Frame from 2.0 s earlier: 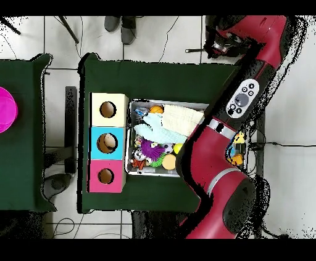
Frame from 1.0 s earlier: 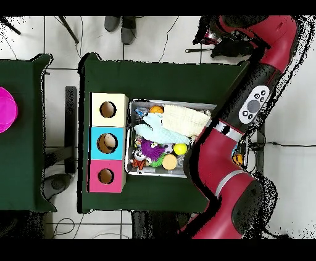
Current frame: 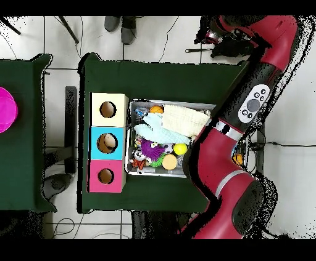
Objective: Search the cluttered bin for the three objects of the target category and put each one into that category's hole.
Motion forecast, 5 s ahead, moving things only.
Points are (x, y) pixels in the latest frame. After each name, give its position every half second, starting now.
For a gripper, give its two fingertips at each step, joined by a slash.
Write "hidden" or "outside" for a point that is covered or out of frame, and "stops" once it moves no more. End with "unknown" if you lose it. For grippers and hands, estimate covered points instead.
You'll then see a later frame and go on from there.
gripper: (205, 39)/(209, 28) (210, 36)/(214, 25) (214, 33)/(218, 21) (216, 37)/(220, 26) (214, 41)/(218, 30) (208, 46)/(212, 35) (210, 52)/(214, 42) (217, 57)/(222, 47) (222, 65)/(227, 55) (220, 69)/(226, 60) (218, 75)/(224, 66)

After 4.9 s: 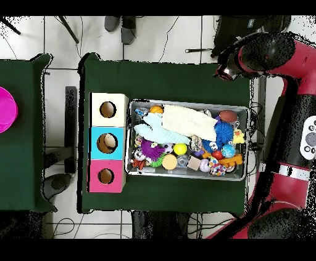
gripper: (219, 74)/(224, 64) (218, 82)/(223, 73) (220, 88)/(225, 79) (225, 91)/(230, 82) (227, 93)/(233, 84) (230, 99)/(235, 90) (227, 105)/(232, 96) (227, 108)/(232, 99) (228, 109)/(233, 100) (230, 110)/(235, 102) (231, 108)/(236, 100)

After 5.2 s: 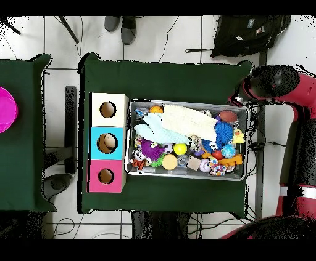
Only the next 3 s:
gripper: (231, 101)/(236, 93) (225, 98)/(230, 89) (224, 99)/(228, 90) (225, 99)/(229, 90) (225, 97)/(229, 88) (225, 98)/(229, 89) (227, 102)/(230, 92)

